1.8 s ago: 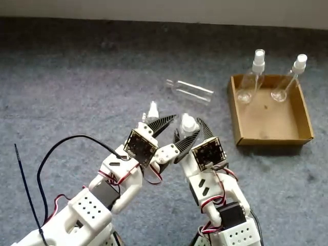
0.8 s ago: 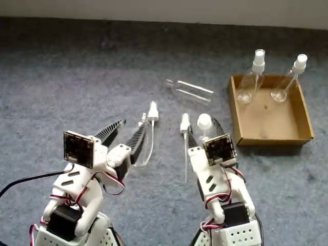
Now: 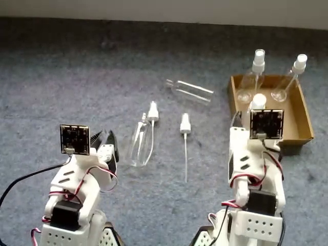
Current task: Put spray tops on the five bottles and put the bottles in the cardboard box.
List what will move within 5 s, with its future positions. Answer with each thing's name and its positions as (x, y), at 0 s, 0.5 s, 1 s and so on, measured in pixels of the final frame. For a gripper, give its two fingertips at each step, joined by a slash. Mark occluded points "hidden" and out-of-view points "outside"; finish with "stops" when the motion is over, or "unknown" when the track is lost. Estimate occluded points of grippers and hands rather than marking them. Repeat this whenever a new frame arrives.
clear bottle with white spray top: (254, 113) (264, 96) (266, 92) (265, 101) (266, 103) (262, 97) (262, 92) (261, 93) stops
left gripper: (104, 131)/(111, 130) (106, 135)/(112, 135) (108, 136)/(113, 136) (108, 136)/(114, 135) stops
right gripper: (239, 111)/(264, 111) (251, 95)/(275, 98) (254, 88)/(277, 93) (254, 93)/(276, 101) (254, 95)/(276, 104) (249, 90)/(272, 97) (250, 84)/(273, 90) (248, 84)/(272, 90) (247, 84)/(275, 90) (246, 88)/(277, 94) (245, 93)/(279, 98)

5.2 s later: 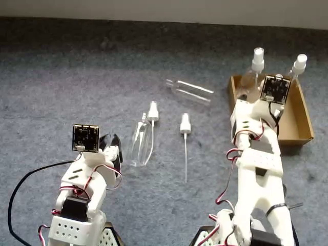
clear plastic bottle: (139, 141) (139, 141) (139, 141) (140, 142) (141, 142) (143, 147) (146, 152) (146, 155) (144, 153) stops
left gripper: (109, 134)/(115, 134) (106, 133)/(112, 133) (93, 132)/(99, 131) (84, 129)/(90, 128) stops
right gripper: (244, 95)/(279, 99) (237, 105)/(275, 106) (193, 112)/(232, 107) (154, 119)/(187, 111) (131, 122)/(161, 118) (135, 128)/(162, 123) (139, 135)/(164, 128) (141, 133)/(166, 126) (138, 120)/(168, 115) (130, 110)/(164, 106) (130, 118)/(167, 118)

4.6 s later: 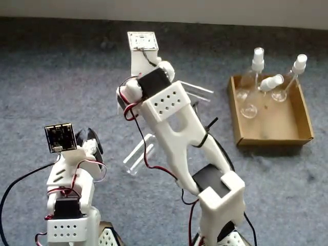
clear plastic bottle: (142, 152) (142, 152) (143, 152) (144, 154) (148, 162) (149, 168) (156, 168) (166, 163) (167, 158) (168, 154) (166, 153)
right gripper: (127, 109)/(161, 105) (131, 123)/(167, 123) (135, 141)/(167, 146) (140, 147)/(166, 158) (145, 150)/(166, 160) (144, 153)/(166, 156) (144, 154)/(167, 149) (152, 152)/(175, 143) (153, 149)/(176, 140) (155, 145)/(178, 137) (153, 148)/(177, 142)

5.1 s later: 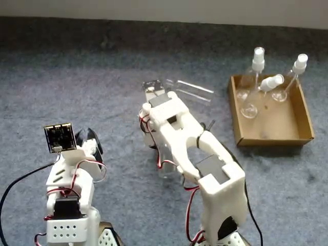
clear plastic bottle: (166, 153) (171, 146) (180, 136) hidden hidden (219, 127) (219, 123) stops
left gripper: (83, 129)/(89, 128) (83, 129)/(89, 128) (83, 129)/(89, 128) (84, 129)/(90, 128) (87, 129)/(93, 128) (94, 133)/(100, 132) (99, 137)/(105, 138) (105, 139)/(112, 139) (120, 135)/(130, 135) (131, 121)/(145, 121) (136, 120)/(157, 115)
right gripper: (153, 149)/(176, 143) (157, 142)/(180, 135) (174, 130)/(199, 119) (193, 127)/(218, 117) (202, 125)/(229, 119) (202, 120)/(230, 116) (204, 112)/(231, 108) (204, 112)/(231, 107) (203, 114)/(230, 108) stops

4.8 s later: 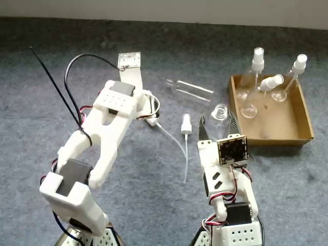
clear plastic bottle: (218, 124) (218, 124) (218, 124) (218, 124) (216, 124) (208, 127) (193, 131) (190, 132) (189, 130) (188, 129) (186, 130)
white spray top with tube: (159, 127) (159, 127) (159, 127) (159, 127) (154, 127) (148, 126) (145, 108) (142, 96) (168, 73) (175, 58) (173, 54)
left gripper: (135, 118)/(155, 115) (138, 124)/(159, 115) (139, 122)/(159, 112) (143, 125)/(162, 118) (145, 124)/(157, 122) (142, 121)/(154, 122) (139, 101)/(153, 104) (136, 87)/(151, 91) (159, 65)/(179, 68) (163, 51)/(187, 52) (159, 48)/(184, 49)
right gripper: (203, 115)/(230, 110) (203, 115)/(230, 110) (203, 115)/(230, 110) (203, 115)/(230, 110) (201, 115)/(228, 110) (192, 119)/(218, 112) (177, 127)/(200, 114) (174, 128)/(195, 114) (173, 125)/(196, 111) (173, 123)/(197, 110) (171, 123)/(195, 111)

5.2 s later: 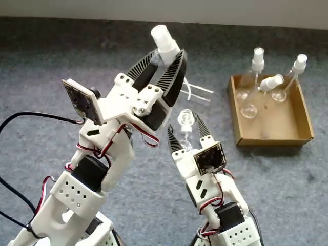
white spray top with tube: (173, 55) (173, 72) (177, 71) (177, 65) (178, 77) (178, 98) (178, 103) (182, 116) (182, 119) (185, 118) (187, 117)
left gripper: (159, 48)/(184, 49) (162, 65)/(184, 67) (166, 64)/(188, 67) (164, 58)/(188, 59) (166, 69)/(188, 72) (169, 90)/(187, 95) (170, 95)/(187, 100) (172, 106)/(193, 113) (171, 108)/(193, 115) (174, 108)/(195, 115) (177, 107)/(196, 115)

